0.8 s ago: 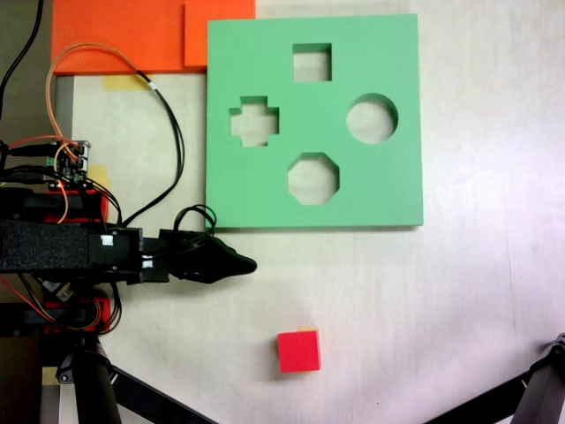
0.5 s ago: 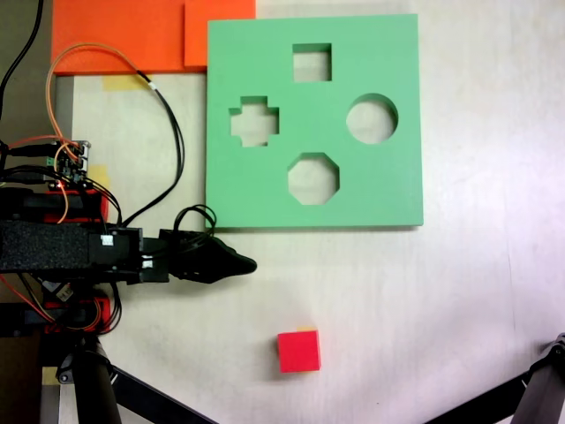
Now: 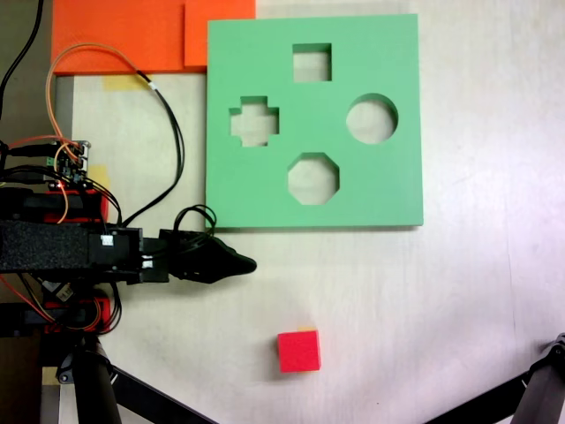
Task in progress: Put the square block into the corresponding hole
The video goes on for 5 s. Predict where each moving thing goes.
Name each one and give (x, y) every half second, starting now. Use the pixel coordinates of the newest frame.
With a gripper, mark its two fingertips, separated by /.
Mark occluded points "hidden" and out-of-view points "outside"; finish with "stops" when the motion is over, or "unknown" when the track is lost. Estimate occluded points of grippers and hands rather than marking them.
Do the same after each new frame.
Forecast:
red square block: (298, 352) (298, 352) (298, 352) (298, 352) (298, 352) hidden hidden hidden (275, 217) (298, 116) (306, 81)
black robot gripper: (254, 263)/(256, 267) (235, 260)/(240, 302) (246, 262)/(254, 315) (283, 291)/(288, 379) (307, 310)/(306, 395) (303, 315)/(300, 383) (294, 317)/(289, 369) (282, 307)/(278, 345) (275, 198)/(272, 237) (294, 98)/(292, 137) (301, 63)/(300, 102)

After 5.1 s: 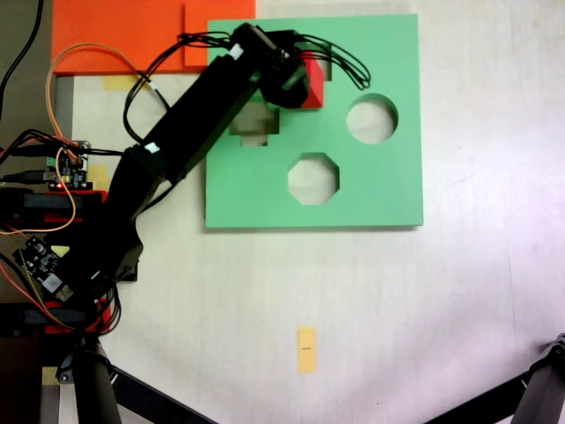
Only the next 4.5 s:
red square block: (304, 79) (307, 61) (309, 59) stops
black robot gripper: (299, 61)/(298, 100) (300, 44)/(299, 83) (303, 42)/(301, 81) (305, 40)/(304, 79) (311, 38)/(310, 95) (287, 35)/(302, 115) (306, 160)/(320, 220) (305, 248)/(324, 286) (256, 266)/(258, 270) (254, 264)/(256, 267)

